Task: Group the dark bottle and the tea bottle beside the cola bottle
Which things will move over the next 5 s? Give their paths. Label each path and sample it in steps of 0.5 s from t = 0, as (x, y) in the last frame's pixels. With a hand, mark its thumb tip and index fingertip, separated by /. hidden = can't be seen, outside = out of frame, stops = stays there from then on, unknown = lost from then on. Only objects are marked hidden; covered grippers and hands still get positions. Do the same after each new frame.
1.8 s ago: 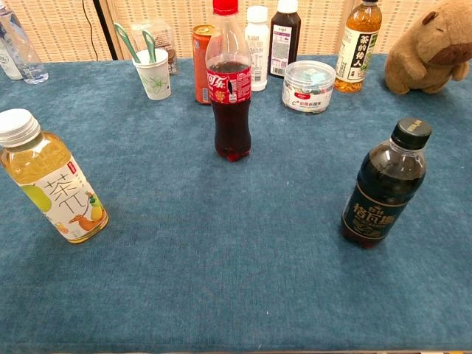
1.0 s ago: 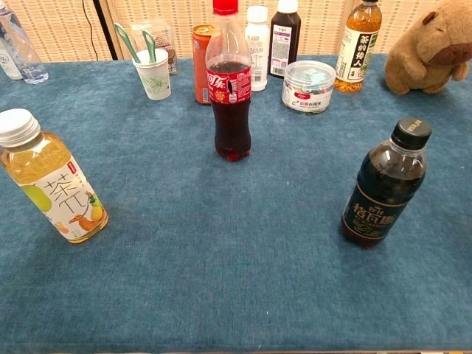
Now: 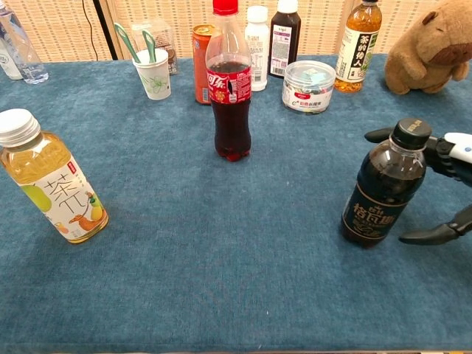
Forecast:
dark kvass bottle with black cap: (383, 188) (385, 168) (384, 139) (364, 93) (322, 100) (297, 101) (281, 104) (279, 109) (282, 110) (280, 113) (280, 113)
right robot hand: (400, 238)/(366, 136) (384, 207)/(373, 124) (369, 168)/(376, 104) (350, 118)/(358, 64) (309, 121)/(318, 71) (284, 120)/(294, 72) (267, 123)/(278, 74) (266, 130)/(275, 77) (268, 135)/(275, 67) (270, 134)/(271, 59) (330, 130)/(320, 35)

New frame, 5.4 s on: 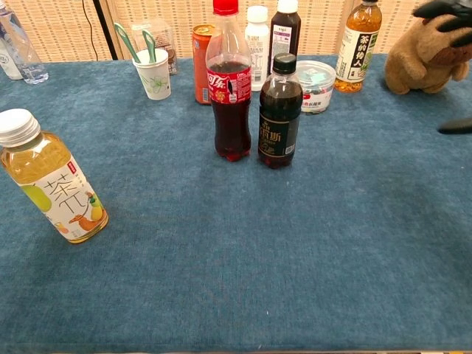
yellow tea bottle with white cap: (54, 181) (54, 181) (54, 181) (57, 176) (60, 154) (67, 77) (118, 71) (163, 82) (176, 93) (178, 98) (175, 97)
left robot hand: outside (0, 181)/(25, 80) (19, 195)/(42, 92) (47, 202)/(64, 114) (68, 183)/(77, 118) (78, 105)/(80, 45) (130, 94)/(128, 40) (174, 102)/(171, 51) (187, 111)/(179, 58) (184, 105)/(171, 39) (167, 85)/(155, 17)

